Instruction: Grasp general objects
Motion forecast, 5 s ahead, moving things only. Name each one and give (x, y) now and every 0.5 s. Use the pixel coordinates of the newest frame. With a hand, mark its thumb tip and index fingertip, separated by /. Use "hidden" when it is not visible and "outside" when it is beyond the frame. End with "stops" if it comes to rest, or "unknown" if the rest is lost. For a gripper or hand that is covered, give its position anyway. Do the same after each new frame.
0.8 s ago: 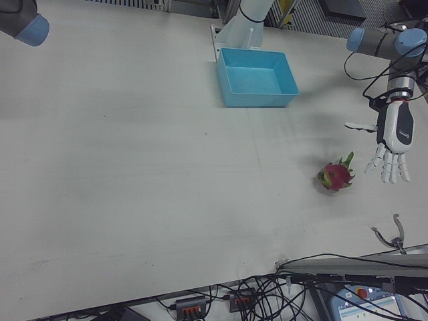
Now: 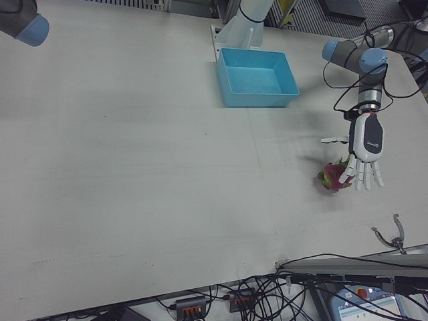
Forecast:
red dragon fruit: (336, 176) (336, 176) (335, 176) (334, 176) (334, 176) (333, 176) (322, 146) (308, 110) (294, 81) (281, 67) (267, 53)
white five-fingered robot hand: (322, 140)/(340, 182) (326, 152)/(348, 193) (328, 159)/(351, 200) (327, 162)/(348, 202) (326, 163)/(345, 196) (324, 165)/(342, 190) (315, 134)/(325, 160) (304, 97)/(305, 124) (293, 68)/(288, 96) (281, 56)/(274, 82) (269, 44)/(261, 68)

